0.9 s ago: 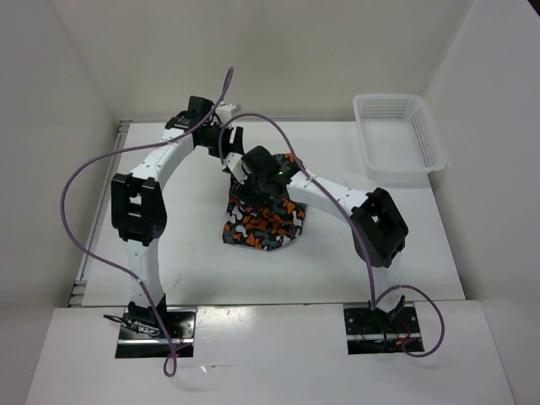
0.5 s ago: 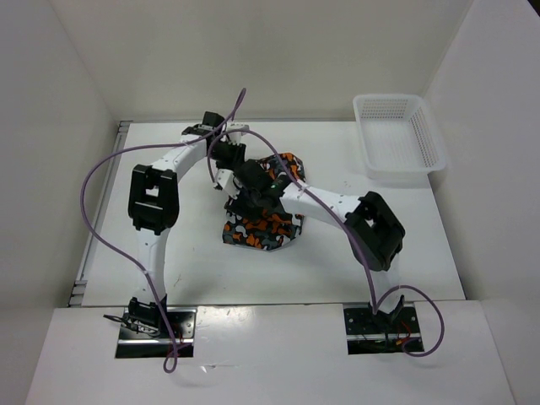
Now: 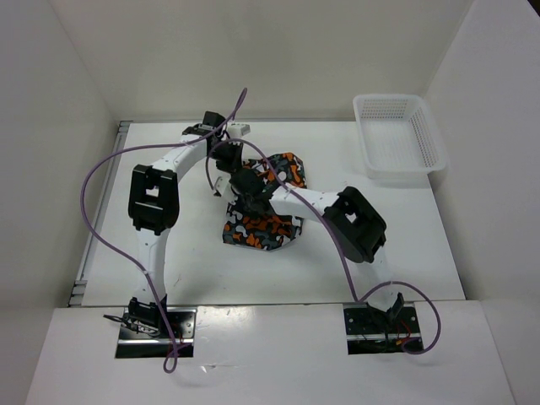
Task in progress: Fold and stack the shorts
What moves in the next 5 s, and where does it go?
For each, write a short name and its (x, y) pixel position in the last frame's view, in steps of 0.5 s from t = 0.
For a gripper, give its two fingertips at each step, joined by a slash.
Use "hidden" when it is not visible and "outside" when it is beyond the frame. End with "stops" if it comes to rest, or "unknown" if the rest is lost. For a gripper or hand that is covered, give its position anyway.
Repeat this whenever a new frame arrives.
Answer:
orange camouflage shorts: (266, 202) (259, 206) (260, 204) (260, 204) (260, 204) (261, 200) (262, 188) (262, 187) (262, 187) (263, 189) (265, 196)
robot's left gripper: (243, 176)/(243, 176) (244, 174)/(244, 174) (240, 163)/(248, 165) (216, 153)/(234, 157) (220, 207)/(235, 209) (228, 215)/(234, 217) (233, 210)/(239, 211) (233, 210)/(240, 211) (233, 210)/(240, 211) (229, 210)/(232, 210) (225, 210)/(230, 210)
robot's right gripper: (250, 212)/(250, 211) (239, 205)/(239, 205) (233, 236)/(234, 213) (279, 160)/(287, 155) (292, 191)/(304, 190) (294, 182)/(296, 182) (286, 161)/(298, 161) (277, 205)/(286, 195) (283, 205)/(291, 195) (292, 198)/(292, 198) (287, 232)/(292, 211)

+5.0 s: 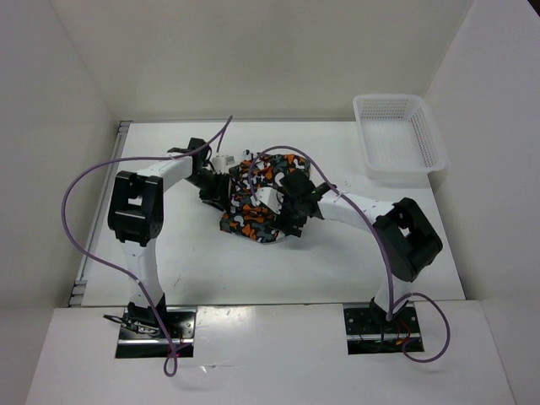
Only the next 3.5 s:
orange camouflage shorts: (265, 197) (265, 197) (265, 196) (263, 188) stops
robot's left gripper: (225, 210)/(230, 210) (222, 191)/(230, 192) (244, 197)/(253, 199) (239, 201)/(249, 203) (222, 155)/(242, 160) (116, 158)/(144, 154) (117, 160)/(146, 157) unknown
robot's right gripper: (288, 232)/(292, 211) (290, 196)/(294, 188) (299, 193)/(300, 192) (296, 177)/(296, 177) (311, 140)/(313, 139) (373, 149)/(376, 147) (391, 169)/(396, 167) unknown

